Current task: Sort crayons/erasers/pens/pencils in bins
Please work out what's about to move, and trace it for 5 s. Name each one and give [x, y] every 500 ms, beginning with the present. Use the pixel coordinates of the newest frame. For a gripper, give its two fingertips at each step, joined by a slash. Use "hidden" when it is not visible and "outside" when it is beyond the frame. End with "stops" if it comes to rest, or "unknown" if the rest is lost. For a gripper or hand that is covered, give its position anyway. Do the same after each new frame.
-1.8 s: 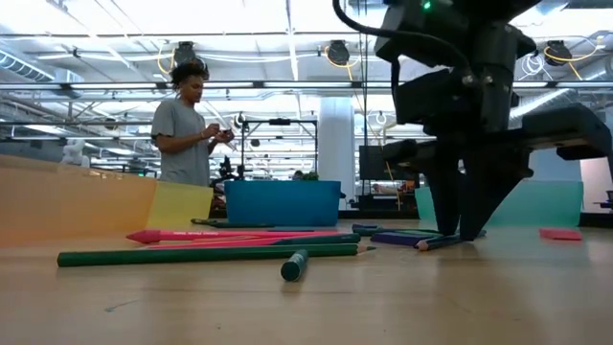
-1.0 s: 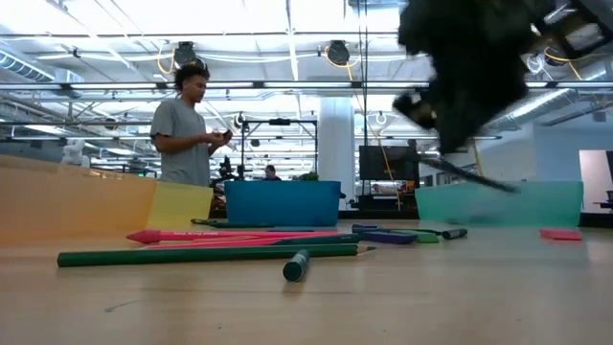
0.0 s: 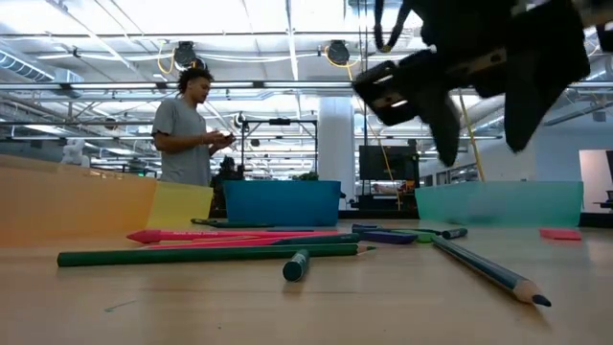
dark blue pencil: [491, 271] [491, 271] [498, 272] [500, 272] [476, 263] [400, 76] [389, 52] [380, 61] [377, 65] [377, 68] [319, 104]
robot's left gripper: outside outside outside outside outside outside [312, 63]/[319, 35] [332, 84]/[341, 43] [339, 67]/[342, 47] [342, 63]/[343, 61] [305, 95]/[305, 94]
robot's right gripper: [502, 141]/[445, 154] [510, 207]/[449, 201] [521, 257]/[463, 250] [524, 301]/[495, 299] [477, 266]/[471, 265] [375, 51]/[373, 51] [369, 50]/[368, 50] [360, 57]/[359, 58] [358, 60]/[357, 60] [358, 62]/[356, 63] [373, 23]/[371, 26]

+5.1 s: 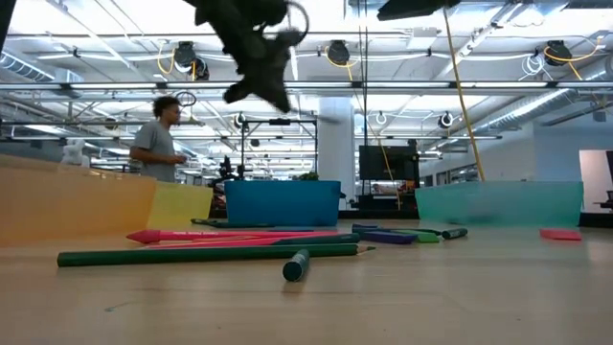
dark blue pencil: [305, 113] [274, 170] hidden hidden hidden hidden hidden hidden hidden hidden hidden
green pencil: [215, 254] [215, 254] [215, 254] [215, 254] [215, 254] [215, 254] [215, 254] [215, 254] [215, 254] [261, 247] [281, 211]
dark green Madisi crayon: [315, 241] [315, 241] [315, 241] [315, 241] [315, 241] [315, 241] [315, 241] [315, 241] [315, 241] [324, 243] [329, 244]
robot's left gripper: [286, 112]/[287, 111] [264, 166]/[265, 166] [269, 193]/[276, 193] [255, 113]/[273, 107] outside outside outside outside outside outside outside
robot's right gripper: [378, 14]/[378, 19] [386, 12]/[388, 17] [392, 23]/[392, 28] [387, 44]/[379, 53] [335, 25]/[322, 45] [300, 159]/[291, 169] [321, 185]/[314, 187] [318, 242]/[309, 239] [334, 296]/[328, 291] [344, 259]/[340, 257] [398, 46]/[396, 48]

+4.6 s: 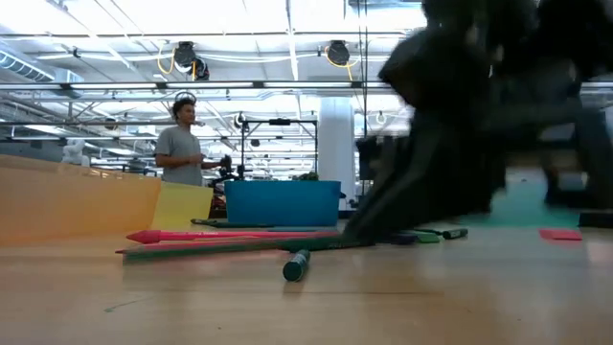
green pencil: [272, 245] [284, 202] [296, 159] [303, 133] hidden hidden hidden hidden hidden hidden hidden
pink pen: [231, 235] [231, 235] [231, 235] [231, 235] [231, 235] [231, 235] [231, 235] [231, 235] [231, 235] [253, 195] [298, 115]
robot's left gripper: outside outside outside [177, 9]/outside [202, 20]/[196, 7] [245, 20]/outside [236, 111]/[231, 102] [191, 230]/[182, 235] [150, 260]/[142, 264] [155, 238]/[153, 239] [264, 144]/[265, 143]
robot's right gripper: [358, 223]/[354, 222] [394, 39]/[393, 41] [315, 78]/[316, 79] [290, 163]/[292, 163] [271, 164]/[287, 167] [321, 39]/[335, 48] outside outside/[373, 20] outside/[366, 24] outside outside/[383, 16]

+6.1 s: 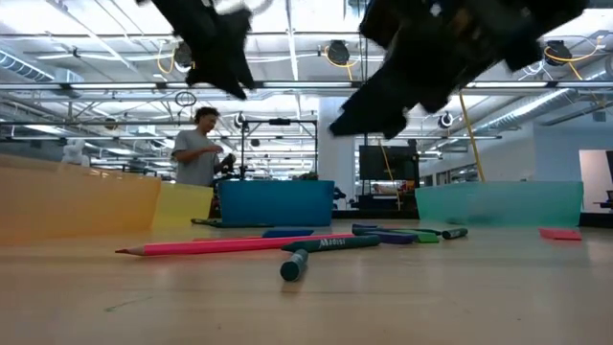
pink pencil: [235, 245] [236, 246] [237, 246] [244, 179] [263, 110] [308, 120] [301, 184] hidden hidden hidden hidden
robot's left gripper: [246, 98]/[253, 89] [215, 8]/outside outside outside outside outside outside outside outside outside outside
robot's right gripper: [343, 110]/[334, 127] [284, 205]/[273, 209] [289, 246]/[278, 244] [301, 268]/[299, 267] [273, 76]/[273, 77] [302, 117]/[303, 117] [290, 187]/[297, 188] [268, 55]/[284, 65] outside outside outside

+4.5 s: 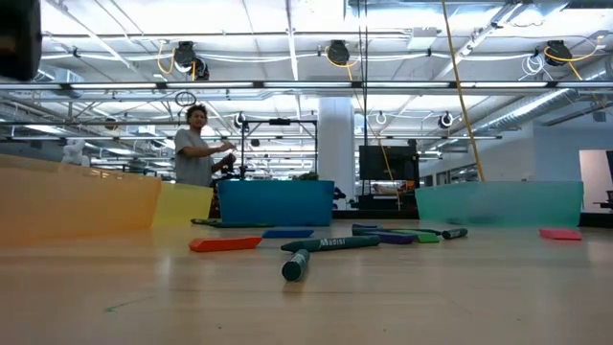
pink pencil: hidden hidden hidden hidden hidden [96, 222] [231, 257] [233, 255] stops
dark green crayon: [296, 265] [296, 265] [296, 265] [296, 265] [296, 265] [292, 265] [365, 261] [404, 258] [443, 256] [474, 254] [475, 254]
robot's left gripper: outside outside outside outside outside [94, 188]/[93, 188] [288, 126]/[284, 126] [260, 134]/[198, 123] [256, 237]/[218, 247] [305, 202]/[287, 202] [300, 218]/[292, 220]
robot's right gripper: outside outside outside outside outside outside outside outside/[370, 15] outside/[354, 23] stops

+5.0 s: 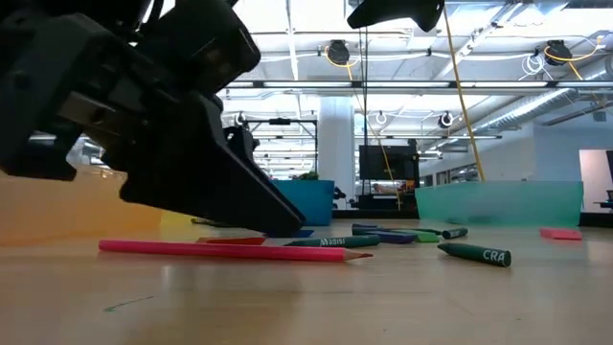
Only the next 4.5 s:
pink pencil: [235, 251] [237, 252] [239, 252] [244, 185] [249, 118] [260, 139] [268, 155] hidden hidden hidden
dark green Madisi crayon: [331, 243] [326, 241] [320, 238] stops
robot's left gripper: [300, 218]/[292, 220] [298, 265]/[293, 273] [303, 301]/[299, 315] [309, 298]/[308, 301] [341, 117]/[342, 116] [315, 112]/[316, 111] [296, 174]/[298, 173] [297, 179]/[309, 176] [267, 77]/[271, 70] outside
robot's right gripper: outside/[351, 21] outside/[350, 18] outside outside outside outside outside outside outside outside

